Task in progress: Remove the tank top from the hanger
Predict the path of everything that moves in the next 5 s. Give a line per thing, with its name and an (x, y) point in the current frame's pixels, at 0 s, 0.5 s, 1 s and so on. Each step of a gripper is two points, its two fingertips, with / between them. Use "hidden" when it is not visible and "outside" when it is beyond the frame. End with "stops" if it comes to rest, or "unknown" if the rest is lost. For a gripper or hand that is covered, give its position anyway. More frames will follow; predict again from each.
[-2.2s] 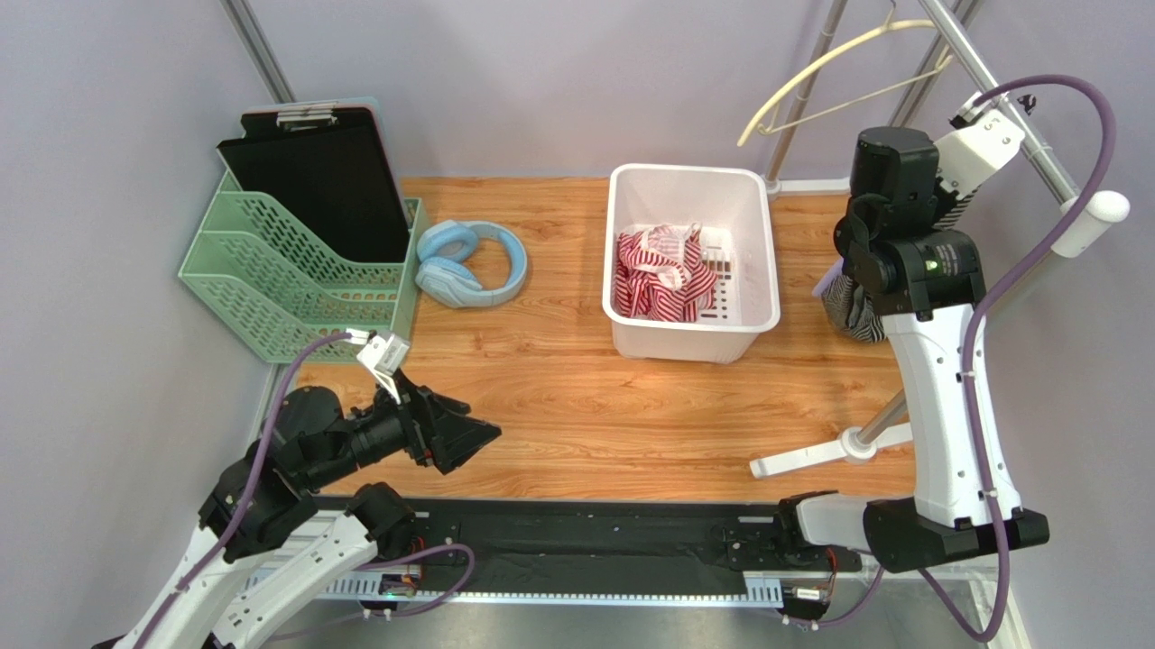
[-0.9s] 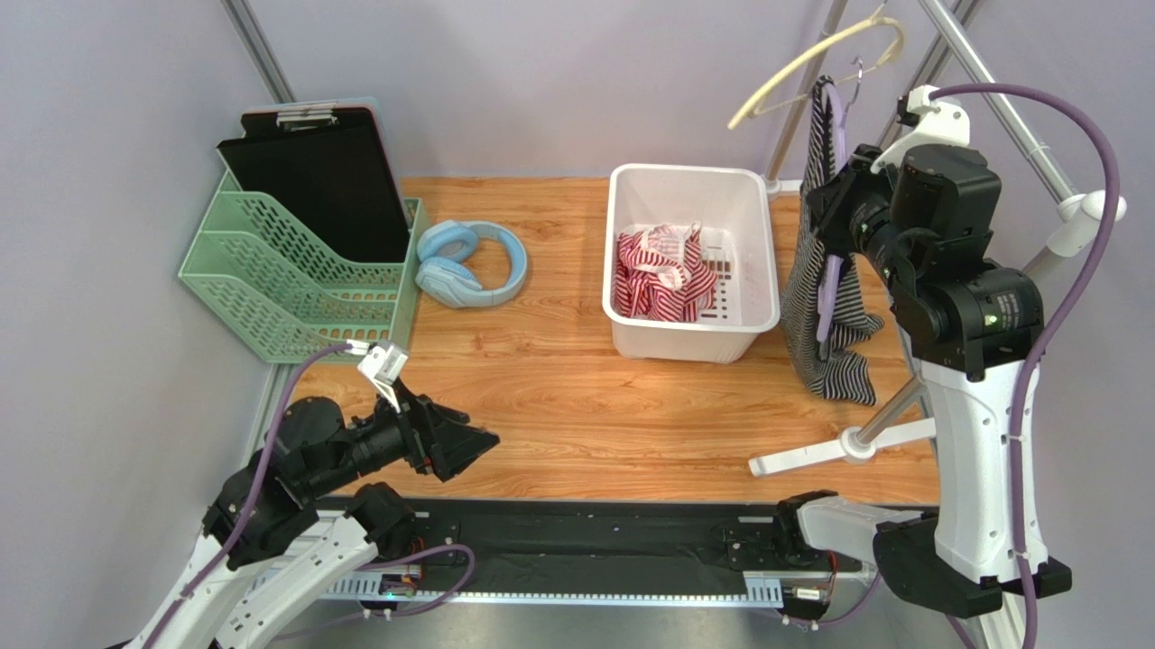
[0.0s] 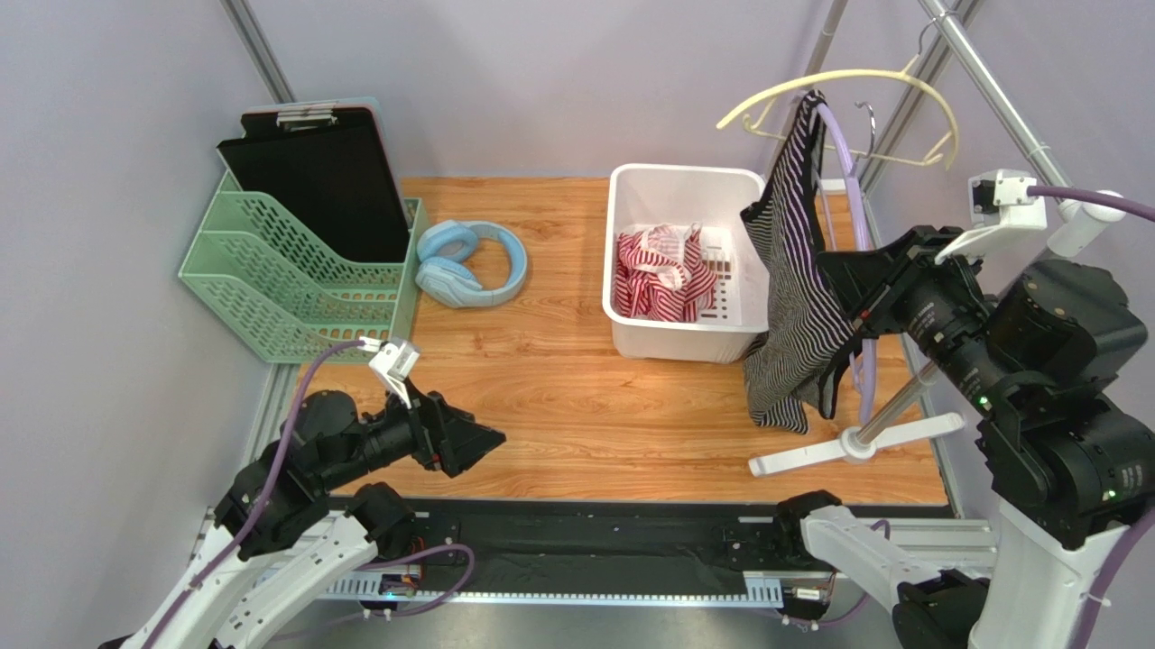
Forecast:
black-and-white striped tank top: (801, 288) (817, 324) (820, 354) (731, 340) (640, 380) (609, 384) (612, 384) (613, 386) (614, 388) (617, 391) (623, 393)
purple hanger: (852, 252) (871, 293) (891, 341) (753, 316) (628, 329) (592, 328) (609, 328) (620, 330) (622, 332) (628, 336) (639, 343)
pale yellow hanger: (848, 110) (870, 110) (874, 106) (891, 110) (886, 111) (881, 108) (886, 113) stops
robot's left gripper: (474, 416)/(504, 433) (475, 416)/(504, 432) (481, 413)/(511, 430) (460, 421)/(487, 441) (396, 407)/(420, 434) (398, 341)/(440, 353) (456, 260)/(508, 272) (481, 250)/(515, 258) (492, 247)/(531, 260) (510, 252)/(538, 262) (523, 258)/(529, 260)
robot's right gripper: (824, 254)/(830, 254) (849, 281)/(855, 283) (878, 372)/(884, 372) (742, 348)/(745, 346) (612, 360)/(613, 357) (585, 355)/(587, 352) (605, 359)/(607, 356) (619, 367)/(621, 364) (620, 371)/(622, 368) (629, 376)/(631, 374) (632, 379)/(634, 376)

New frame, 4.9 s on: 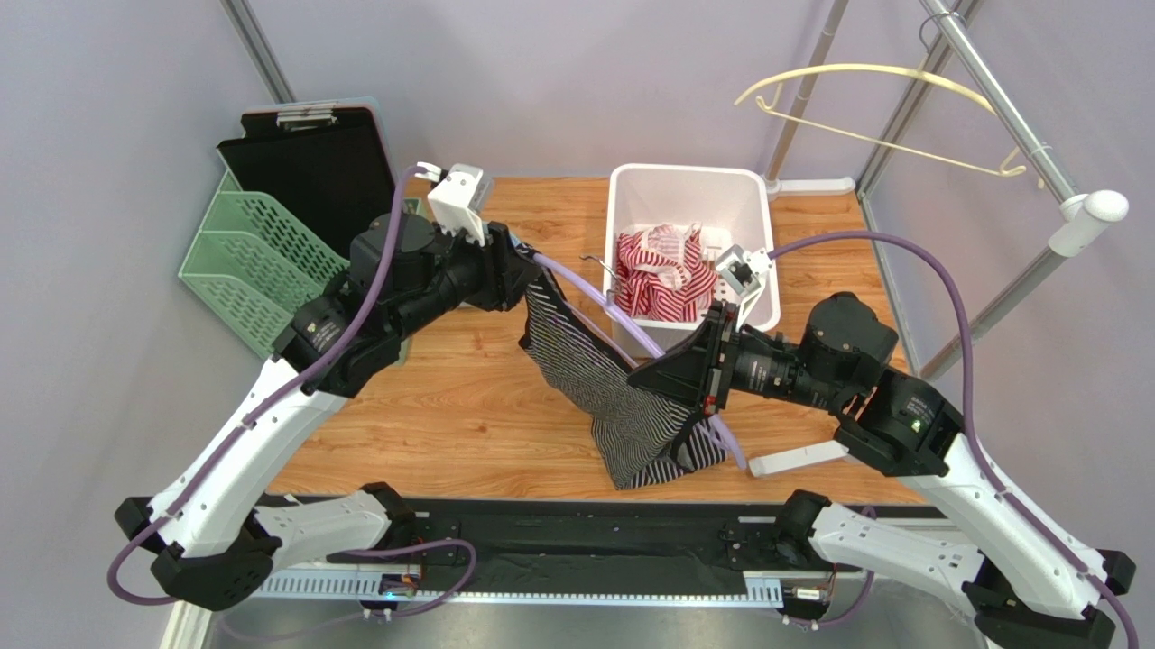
black-and-white striped tank top: (621, 393) (628, 393) (635, 394) (630, 396) (620, 399) (630, 403) (639, 411) (639, 414) (640, 417) stops
purple hanger: (633, 339) (652, 352) (671, 359) (656, 332) (598, 281) (585, 267) (589, 265) (589, 280) (587, 293) (585, 285) (565, 269)
robot's left gripper: (515, 259)/(538, 267) (524, 255)/(524, 255) (541, 269)/(541, 269) (542, 274)/(542, 274) (493, 268)/(497, 269) (462, 271)/(479, 275) (490, 298)/(521, 320) (520, 258)/(547, 269) (515, 224)/(536, 210) (556, 212)/(560, 207) (566, 198)/(566, 198)
robot's right gripper: (630, 377)/(631, 375) (651, 396)/(653, 394) (708, 433)/(709, 428) (696, 409)/(697, 404) (598, 326)/(600, 323) (579, 301)/(581, 299) (579, 289)/(582, 288) (578, 300)/(581, 299) (576, 315)/(578, 313) (574, 329)/(577, 327) (571, 326)/(579, 322)

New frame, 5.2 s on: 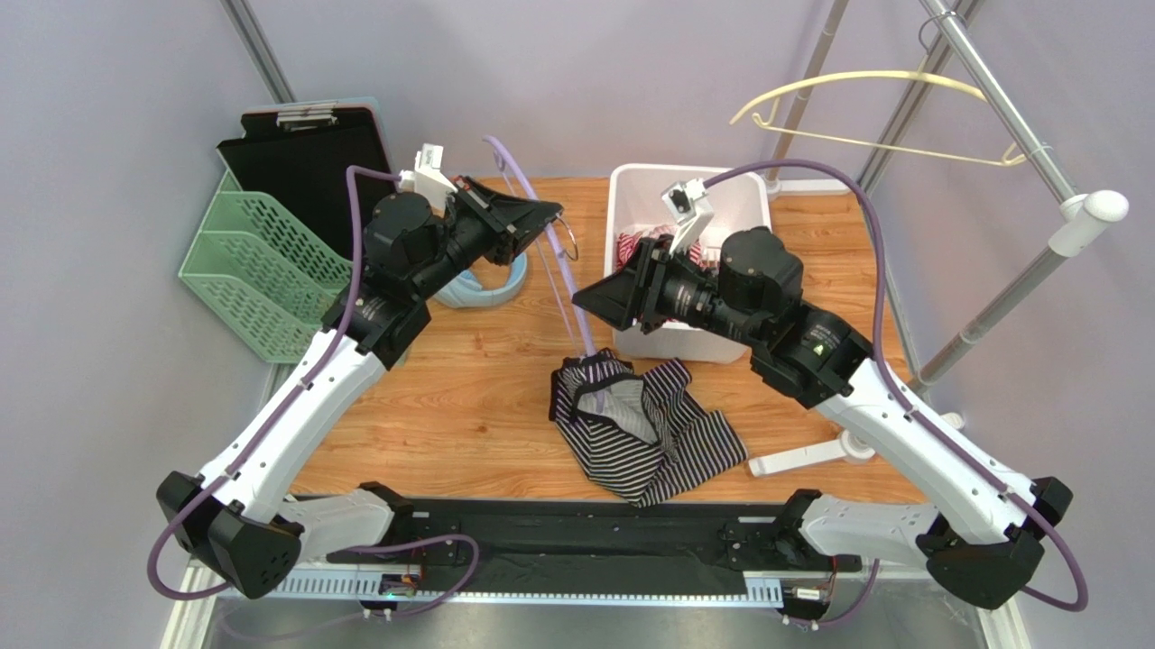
purple hanger: (554, 263) (548, 274) (556, 277) (559, 279) (561, 283) (561, 295) (591, 298) (633, 287) (671, 282) (683, 287) (691, 292)
robot's left gripper: (556, 206)/(556, 206) (549, 210)/(549, 210) (568, 221)/(568, 221) (567, 223)/(567, 223) (568, 215)/(568, 215) (563, 218)/(563, 218) (498, 278)/(513, 278) (425, 344)/(461, 347) (514, 410)/(556, 411) (590, 423)/(629, 427) (610, 435)/(631, 439)
robot's right gripper: (574, 298)/(586, 294) (555, 303)/(575, 293) (558, 323)/(576, 309) (561, 357)/(571, 347) (566, 398)/(570, 382) (564, 400)/(564, 400) (580, 390)/(580, 390) (609, 389)/(609, 388) (642, 399)/(642, 399) (652, 409)/(652, 409) (656, 413)/(656, 413)

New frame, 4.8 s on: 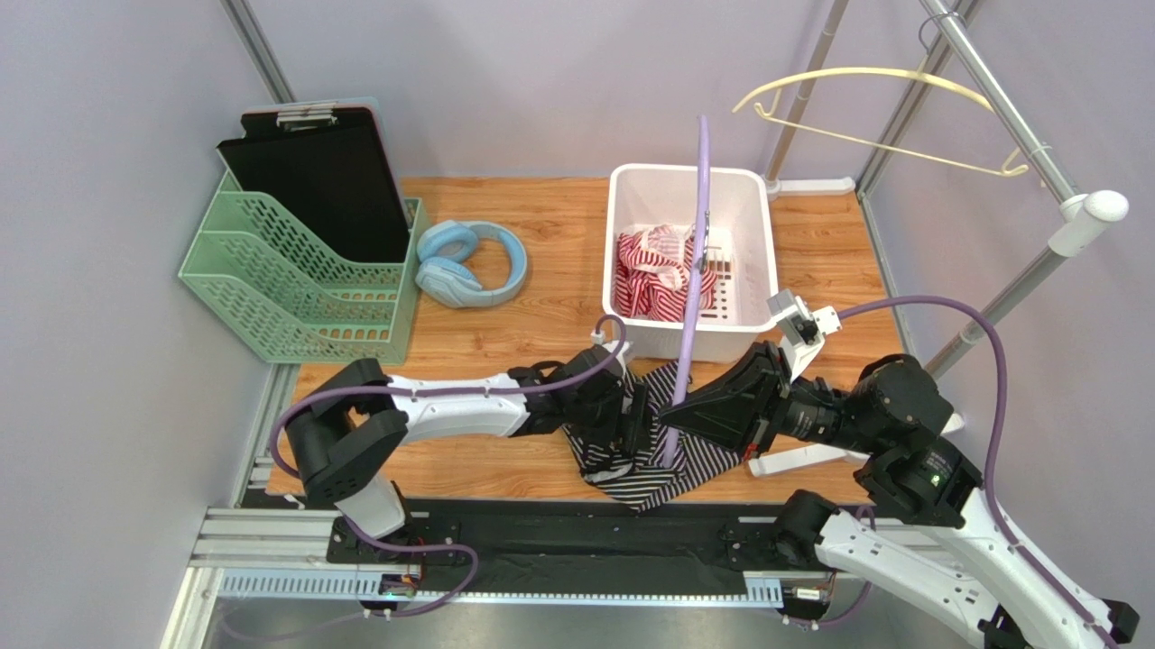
black-and-white striped tank top: (652, 431) (641, 426) (552, 397) (434, 365) (494, 246) (633, 202) (673, 253) (675, 267) stops
purple hanger: (691, 290) (691, 293) (699, 294) (726, 289) (783, 282) (837, 284) (842, 293) (828, 296) (815, 299) (742, 321) (740, 297)
robot's left gripper: (610, 435)/(649, 444) (592, 423)/(592, 423) (492, 362)/(492, 362) (377, 306)/(377, 306) (475, 118)/(475, 118) (679, 89)/(679, 89) (708, 256)/(708, 256) (702, 300)/(702, 300) (662, 225)/(700, 236) (540, 301)/(574, 324) (435, 379)/(466, 409)
robot's right gripper: (658, 412)/(658, 412) (656, 411)/(656, 411) (662, 413)/(662, 413) (679, 419)/(679, 418) (722, 430)/(722, 430) (763, 438)/(763, 437) (764, 439)/(764, 439) (749, 435)/(749, 435) (762, 433)/(762, 432) (705, 457)/(705, 456) (655, 354)/(655, 354)

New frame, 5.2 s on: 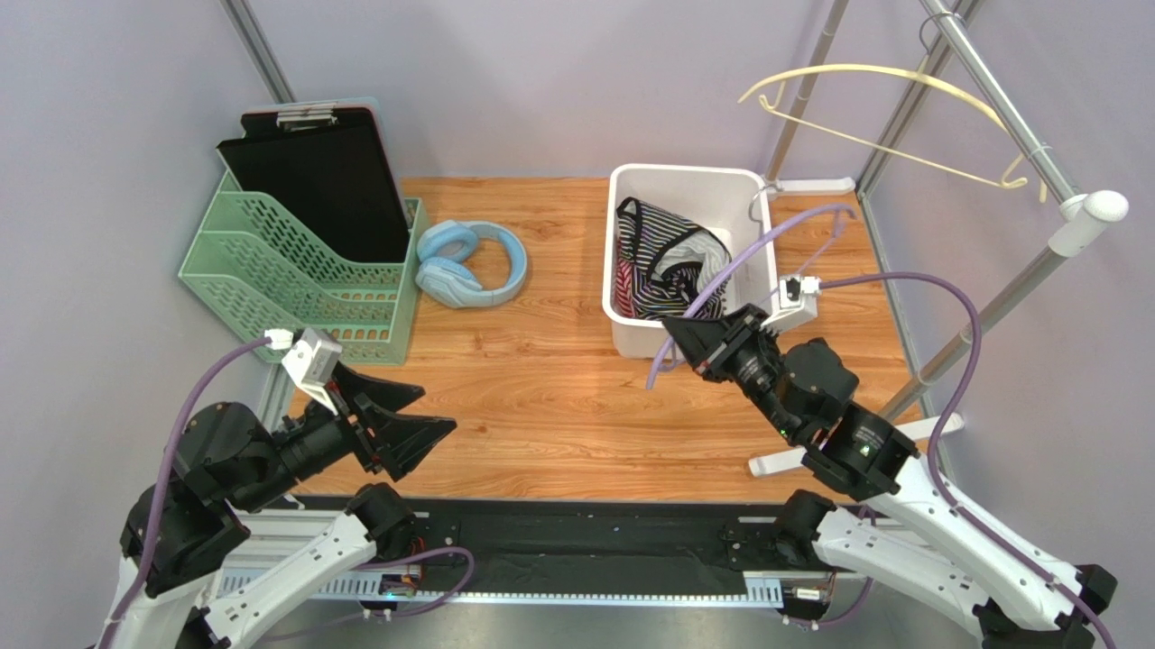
purple hanger: (756, 281) (815, 197) (876, 170) (902, 158) (895, 157) (886, 156) (892, 159) (903, 167) stops
robot's left gripper: (425, 389)/(455, 418) (410, 403)/(441, 430) (402, 403)/(434, 428) (404, 407)/(435, 429) (402, 411)/(433, 431) (399, 413)/(431, 430) (397, 416)/(427, 432) (404, 419)/(434, 434) (412, 424)/(443, 436) (436, 426)/(466, 434) (461, 424)/(489, 429)
robot's right gripper: (667, 323)/(667, 323) (693, 208)/(693, 208) (766, 131)/(766, 131) (795, 111)/(795, 111) (807, 100)/(807, 100) (812, 94)/(812, 94) (806, 100)/(805, 116) (817, 109)/(819, 173) (777, 184)/(803, 242) (601, 264)/(663, 262) (578, 475)/(582, 427)

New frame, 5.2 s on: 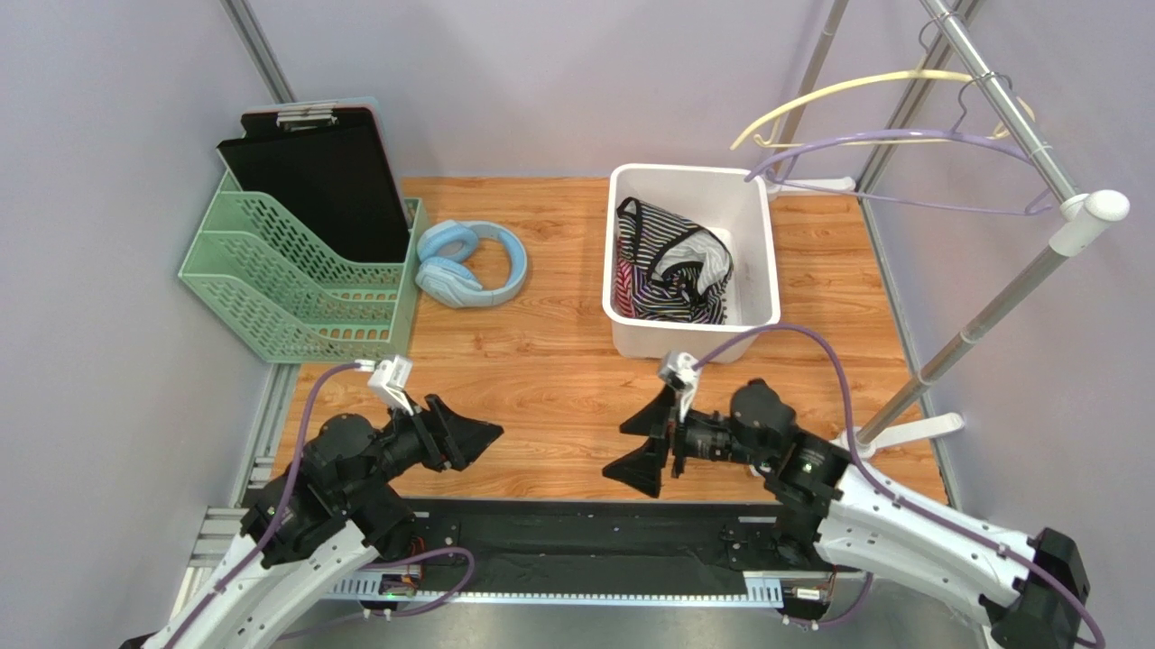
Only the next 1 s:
robot's left gripper: (474, 422)/(501, 426) (501, 416)/(525, 419) (508, 418)/(533, 426)
robot's right gripper: (602, 471)/(618, 430) (663, 401)/(699, 401) (668, 402)/(705, 410)

